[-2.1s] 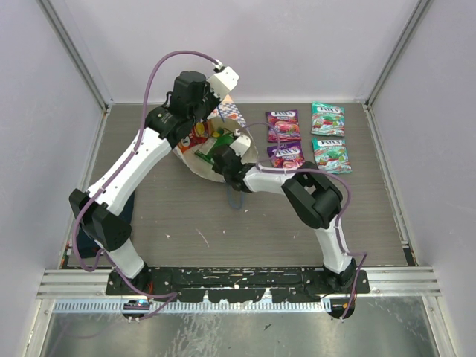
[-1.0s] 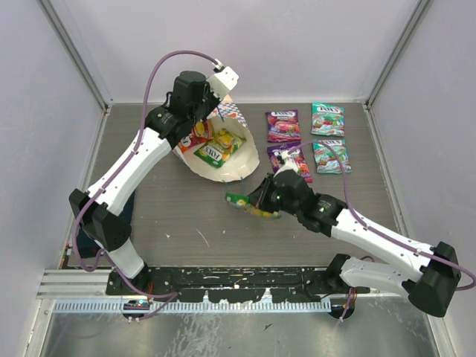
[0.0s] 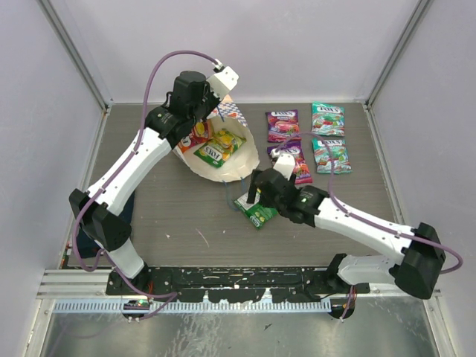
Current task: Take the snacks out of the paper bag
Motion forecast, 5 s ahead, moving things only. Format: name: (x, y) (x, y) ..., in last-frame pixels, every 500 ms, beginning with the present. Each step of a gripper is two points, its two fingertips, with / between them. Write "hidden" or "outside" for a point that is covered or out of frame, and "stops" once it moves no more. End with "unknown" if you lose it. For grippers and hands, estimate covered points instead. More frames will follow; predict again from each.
green and yellow candy packet: (260, 206) (259, 204) (256, 206) (252, 215) (256, 216) (263, 218) (278, 216) (297, 216) (306, 217) stops
robot's right gripper: (250, 193)/(274, 195) (246, 222)/(260, 213) (249, 223)/(249, 223) (224, 237)/(225, 237) (275, 223)/(276, 223) (278, 202)/(304, 200) (244, 218)/(269, 211) (282, 210)/(307, 211) (265, 196)/(285, 196) (271, 211)/(284, 209) (279, 210)/(285, 209)

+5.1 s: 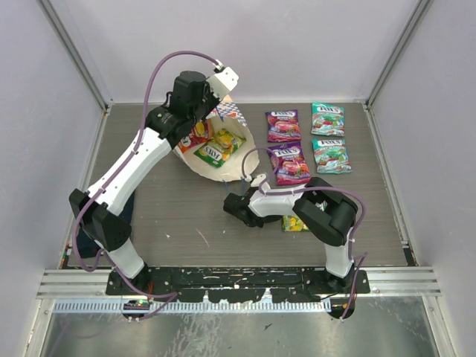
green and yellow candy packet: (306, 216) (308, 215) (305, 211) (308, 210) (312, 209) (322, 203) (331, 194) (334, 198) (336, 204) stops
robot's right gripper: (282, 211)/(284, 211) (283, 212)/(283, 212) (280, 208)/(280, 208) (284, 207)/(284, 207) (288, 206)/(289, 206) (300, 192)/(300, 192) (316, 180)/(316, 180) (328, 187)/(329, 186) (310, 168)/(339, 166) (241, 176)/(258, 182) (208, 151)/(222, 160)

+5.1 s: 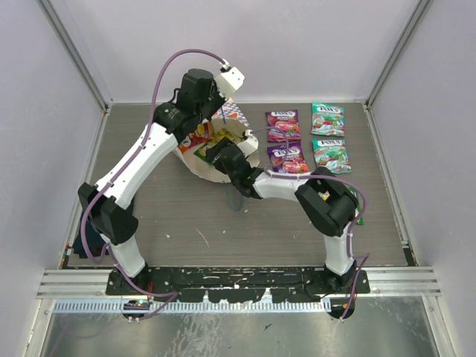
green and yellow candy packet: (219, 148) (219, 148) (218, 147) (221, 155) (225, 165) (250, 216) (251, 219) (267, 226) (271, 225) (270, 225) (266, 229)
robot's right gripper: (207, 151)/(221, 160) (211, 158)/(226, 168) (215, 159)/(229, 168) (218, 158)/(218, 158) (226, 156)/(226, 156) (255, 210)/(255, 210) (261, 220)/(261, 220) (285, 218)/(286, 217) (262, 200)/(289, 197) (241, 207)/(267, 208) (237, 226)/(260, 217)

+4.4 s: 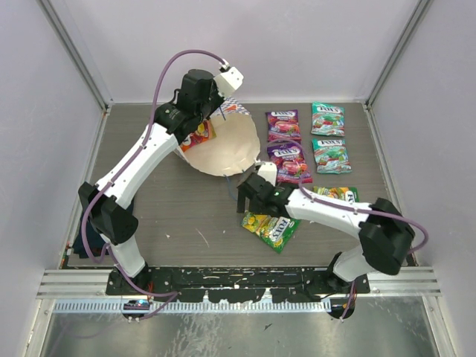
checkered paper bag: (217, 135) (217, 135) (217, 135) (217, 135) (217, 135) (217, 135) (217, 135) (217, 135) (217, 134) (212, 132) (173, 144)
green and yellow candy packet: (271, 225) (267, 228) (263, 231) (264, 232) (268, 232) (280, 218) (293, 211) (295, 212) (289, 210) stops
orange candy packet: (195, 133) (195, 133) (195, 133) (195, 133) (195, 133) (195, 133) (195, 133) (195, 133) (195, 133) (194, 135) (170, 148)
robot's left gripper: (208, 96)/(209, 98) (207, 96)/(208, 98) (206, 96)/(208, 98) (206, 96)/(208, 98) (206, 96)/(208, 98) (206, 96)/(208, 98) (206, 96)/(208, 98) (206, 96)/(208, 98) (204, 96)/(206, 98) (184, 108)/(185, 110) (151, 123)/(153, 124)
robot's right gripper: (243, 206)/(269, 207) (237, 222)/(261, 216) (231, 248)/(248, 230) (225, 224)/(250, 214) (234, 234)/(260, 230) (255, 216)/(279, 213) (270, 208)/(294, 207) (272, 208)/(295, 208) (265, 205)/(289, 205) (233, 171)/(250, 176) (202, 162)/(217, 166)

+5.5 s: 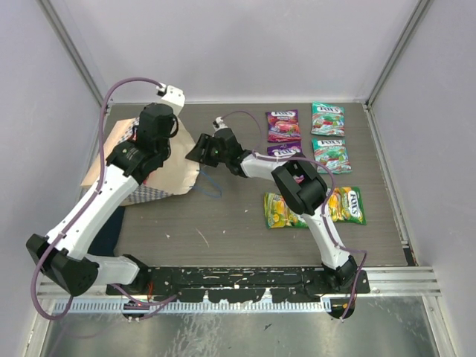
checkered paper bag: (146, 161) (153, 165) (168, 168) (141, 163) (149, 175) (152, 165) (154, 148) (146, 144) stops
orange candy packet: (141, 170) (144, 171) hidden hidden (212, 210) (213, 209) (214, 208) (214, 208) (214, 208) (212, 208) (217, 194)
second orange candy packet: hidden hidden hidden hidden (180, 199) (177, 183) (172, 162) (163, 158) stops
dark blue cloth: (97, 231) (96, 231) (92, 236) (81, 252) (83, 243) (82, 244) (80, 251) stops
robot's left gripper: (148, 123)/(150, 123) (154, 123)/(155, 124) (185, 132)/(186, 133) (154, 113)/(155, 113) (203, 138)/(204, 139) (182, 133)/(183, 134) (163, 116)/(163, 116) (157, 116)/(158, 117) (152, 118)/(153, 118) (154, 119)/(155, 120) (150, 120)/(151, 121)
robot's right gripper: (186, 158)/(196, 161) (201, 176)/(201, 176) (211, 172)/(211, 172) (175, 163)/(175, 163) (205, 173)/(205, 173) (201, 174)/(201, 174) (187, 147)/(197, 152) (226, 174)/(243, 178) (231, 214)/(245, 216) (227, 220)/(228, 220) (218, 196)/(218, 196)

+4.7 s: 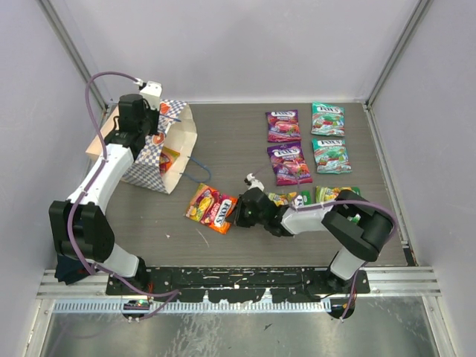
orange candy packet: (212, 208) (221, 183) (225, 176) (227, 178) (229, 167) (231, 163) (232, 162) (233, 161) (232, 158) (224, 154) (227, 145)
robot's right gripper: (227, 219)/(227, 219) (216, 178)/(216, 178) (228, 183)/(228, 183) (228, 173)/(228, 173) (245, 158)/(245, 158) (239, 143)/(255, 128) (236, 123)/(262, 125) (204, 147)/(226, 156) (216, 158)/(237, 164) (208, 169)/(229, 160) (214, 159)/(233, 148)

